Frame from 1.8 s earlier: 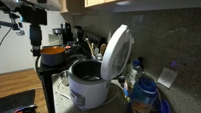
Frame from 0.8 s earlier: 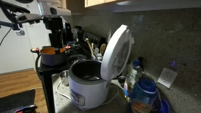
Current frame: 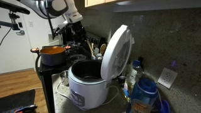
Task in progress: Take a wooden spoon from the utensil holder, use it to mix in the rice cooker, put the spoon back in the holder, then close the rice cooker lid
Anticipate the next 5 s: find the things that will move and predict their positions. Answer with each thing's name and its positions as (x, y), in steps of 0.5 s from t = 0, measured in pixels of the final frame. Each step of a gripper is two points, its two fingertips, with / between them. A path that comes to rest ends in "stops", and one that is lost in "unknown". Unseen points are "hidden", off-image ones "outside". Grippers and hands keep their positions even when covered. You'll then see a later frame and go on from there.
wooden spoon: (92, 52) (96, 54) (96, 55) (96, 55) (95, 56) (95, 56) (95, 56) (95, 56) (95, 56) (95, 56) (95, 55)
gripper: (82, 46)/(86, 40) (90, 43)/(94, 38) (90, 38)/(94, 33) (89, 45)/(94, 39) (87, 52)/(92, 47) (89, 53)/(94, 48) (91, 54)/(96, 48) (90, 54)/(96, 49) (93, 53)/(95, 51) (94, 51)/(95, 50) (94, 49)/(95, 48)

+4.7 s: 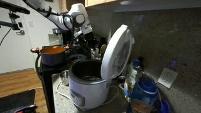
wooden spoon: (95, 56) (95, 54) (95, 48) (94, 39) (88, 40) (81, 55) (83, 61) (87, 63) (86, 64) (81, 64) (86, 64)
gripper: (94, 51)/(95, 50) (93, 46)/(94, 45) (91, 35)/(92, 34) (88, 24)/(89, 23) (81, 18)/(82, 17) (74, 34)/(76, 33) (73, 51)/(75, 50) (82, 48)/(83, 47) (81, 50)/(83, 49) (77, 50)/(79, 50) (83, 50)/(84, 50)

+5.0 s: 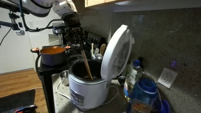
wooden spoon: (86, 64) (87, 64) (87, 63) (87, 52) (91, 41) (97, 37) (100, 43) (99, 42) (95, 43) (93, 47) (93, 48)
gripper: (83, 50)/(84, 50) (86, 49)/(88, 49) (83, 49)/(85, 48) (80, 38)/(81, 37) (81, 18)/(82, 17) (89, 20)/(90, 19) (94, 30)/(95, 29) (93, 29)/(94, 28) (90, 30)/(90, 29) (89, 34)/(89, 34) (89, 39)/(90, 38)

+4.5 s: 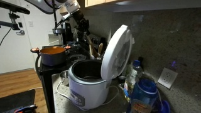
gripper: (89, 35)/(89, 34) (89, 39)/(90, 38) (88, 41)/(92, 37) (87, 34)/(94, 29) (80, 35)/(92, 32) (83, 50)/(102, 43) (87, 52)/(108, 43) (87, 48)/(108, 39) (83, 34)/(108, 22) (83, 44)/(110, 32) (94, 51)/(119, 40)

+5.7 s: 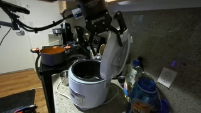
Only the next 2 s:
white rice cooker lid: (116, 53) (108, 53) (100, 55) (93, 60) (91, 65)
gripper: (96, 55)/(120, 46) (93, 52)/(114, 45) (83, 52)/(101, 47) (73, 53)/(90, 50) (69, 50)/(86, 47)

